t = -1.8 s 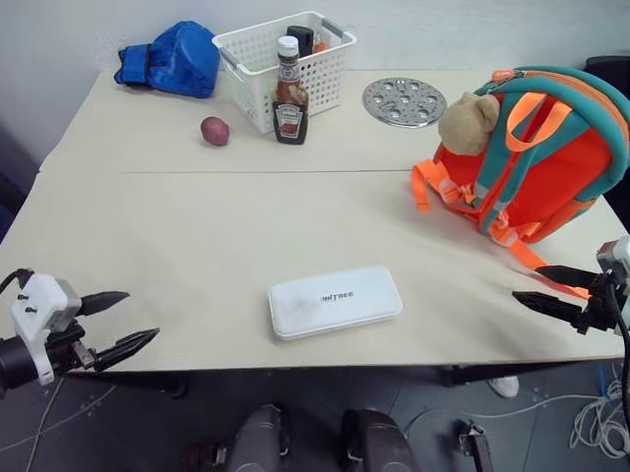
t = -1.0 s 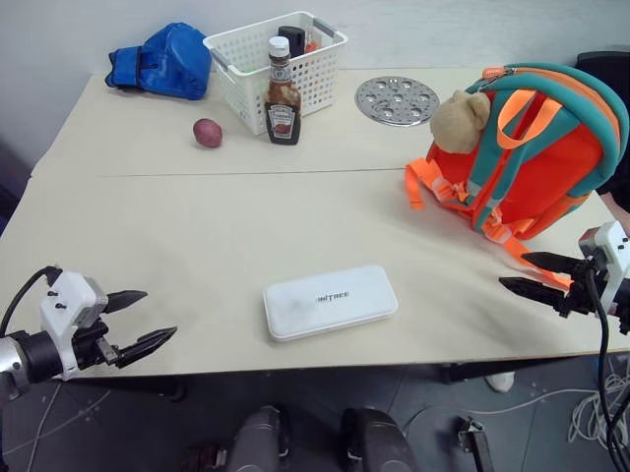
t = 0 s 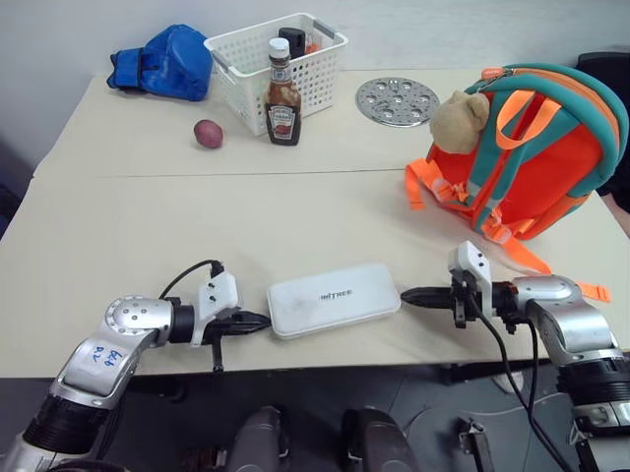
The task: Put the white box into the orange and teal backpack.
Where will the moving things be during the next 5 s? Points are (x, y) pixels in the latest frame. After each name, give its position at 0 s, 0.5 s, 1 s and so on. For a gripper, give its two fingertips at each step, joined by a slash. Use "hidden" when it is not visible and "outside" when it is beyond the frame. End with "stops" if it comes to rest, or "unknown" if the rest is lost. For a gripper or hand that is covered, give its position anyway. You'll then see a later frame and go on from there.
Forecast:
white box: (333, 302) (330, 303) (330, 303) (330, 303) (335, 297) (340, 290) (322, 275) (293, 245) (269, 213) (264, 202) (252, 189)
orange and teal backpack: (530, 153) (530, 153) (530, 153) (530, 153) (530, 153) (530, 153) (530, 153) (530, 153) (530, 153) (527, 149) (517, 147)
beige plush keychain: (463, 124) (463, 124) (463, 124) (463, 124) (463, 124) (463, 124) (463, 124) (463, 124) (463, 124) (460, 118) (448, 116)
left gripper: (271, 319)/(273, 323) (263, 296)/(264, 300) (241, 287)/(244, 294) (256, 302)/(246, 309) (288, 296)/(280, 304) (319, 290)/(313, 299) (305, 278)/(300, 286) (276, 253)/(272, 261) (256, 224)/(252, 233) (253, 215)/(249, 223) (243, 200)/(240, 209)
right gripper: (400, 297)/(403, 293) (396, 308)/(398, 304) (400, 304)/(403, 300) (401, 300)/(403, 296) (395, 304)/(397, 300) (389, 309)/(391, 305) (393, 309)/(396, 305) (446, 277)/(453, 271) (476, 227)/(496, 220) (450, 185)/(477, 180) (426, 168)/(450, 165)

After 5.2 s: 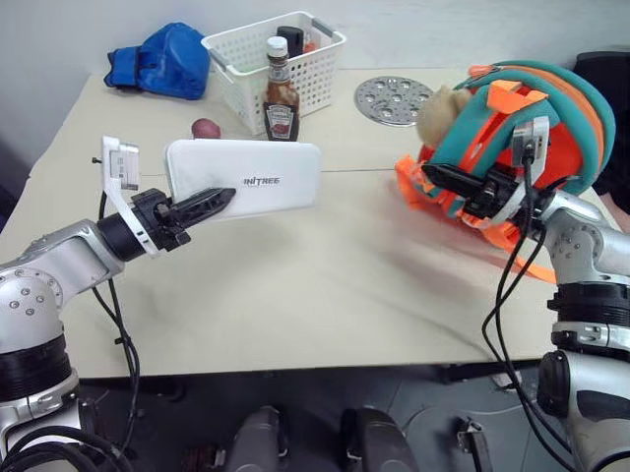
white box: (244, 180) (245, 157) (248, 139) (258, 156) (298, 192) (300, 194) (319, 193) (337, 186) (343, 200) (299, 161) (343, 193)
orange and teal backpack: (512, 147) (426, 189) (425, 206) (427, 205) (438, 213) (436, 212) (440, 210) (450, 218) (456, 226) stops
beige plush keychain: (442, 117) (372, 189) (378, 207) (375, 205) (378, 218) (374, 224) (368, 218) (365, 212) (367, 233) (364, 229) (368, 227)
left gripper: (236, 190)/(233, 199) (235, 170)/(232, 177) (228, 158)/(224, 164) (235, 175)/(232, 176) (276, 216)/(274, 207) (277, 217)/(276, 208) (293, 211)/(291, 203) (320, 204)/(316, 194) (328, 212)/(325, 203) (283, 173)/(282, 167) (327, 209)/(324, 200)
right gripper: (421, 167)/(443, 164) (414, 251)/(423, 231) (412, 281)/(420, 262) (407, 275)/(415, 257) (403, 285)/(412, 265) (399, 284)/(409, 265) (396, 283)/(406, 265) (393, 297)/(403, 277) (398, 306)/(407, 285) (392, 306)/(402, 285) (388, 305)/(398, 284)

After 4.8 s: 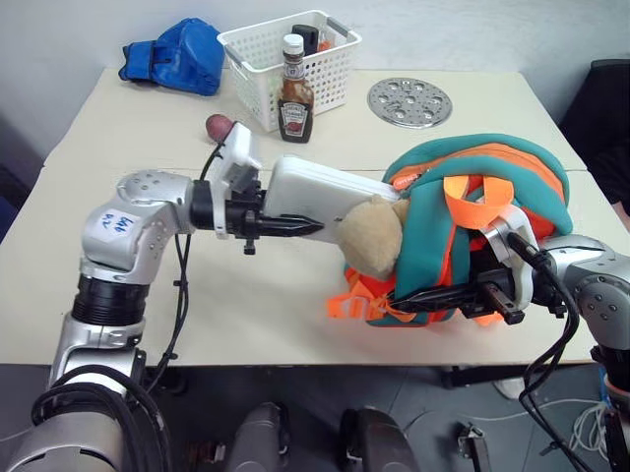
white box: (343, 206) (345, 172) (367, 206) hidden hidden hidden hidden hidden hidden hidden hidden
orange and teal backpack: (454, 228) (454, 225) (456, 225) (450, 222) (445, 219) (442, 218) (440, 221) (438, 224) (425, 220) (417, 212) (410, 206)
beige plush keychain: (371, 237) (363, 212) (363, 225) (350, 212) (337, 198) (332, 179) (328, 172) (324, 165) (272, 163) (281, 215) (265, 204)
left gripper: (325, 226)/(322, 216) (331, 183)/(328, 176) (354, 215)/(350, 206) (328, 223)/(327, 199) (301, 230)/(303, 191) (297, 222)/(297, 172) (309, 197)/(308, 156) (322, 172)/(318, 141) (266, 166)/(263, 138) (279, 219)/(276, 196) (263, 207)/(260, 185)
right gripper: (389, 305)/(399, 284) (387, 305)/(397, 284) (389, 305)/(399, 284) (382, 300)/(393, 280) (376, 294)/(387, 275) (372, 292)/(382, 273) (369, 296)/(380, 277) (366, 300)/(377, 280) (369, 295)/(379, 277) (375, 278)/(385, 260) (378, 272)/(387, 254)

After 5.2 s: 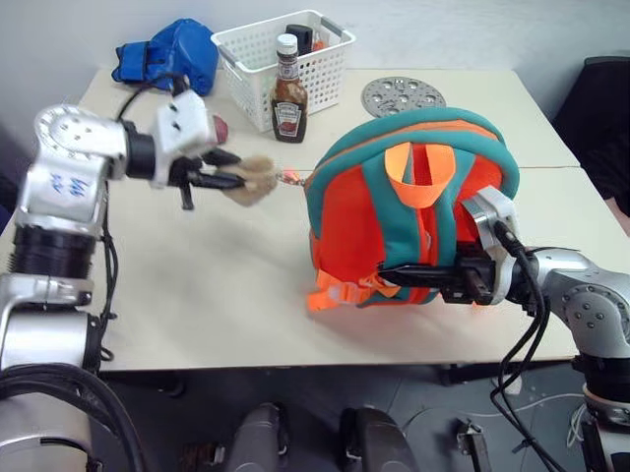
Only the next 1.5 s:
orange and teal backpack: (408, 205) (394, 202) (394, 205) (398, 209)
beige plush keychain: (249, 180) (250, 220) (264, 242) (276, 239)
left gripper: (246, 182)/(241, 159) (245, 220)/(243, 200) (244, 253)/(237, 224) (235, 263)/(220, 220)
right gripper: (378, 273)/(388, 256) (381, 265)/(391, 248) (387, 282)/(402, 255) (398, 306)/(417, 265)

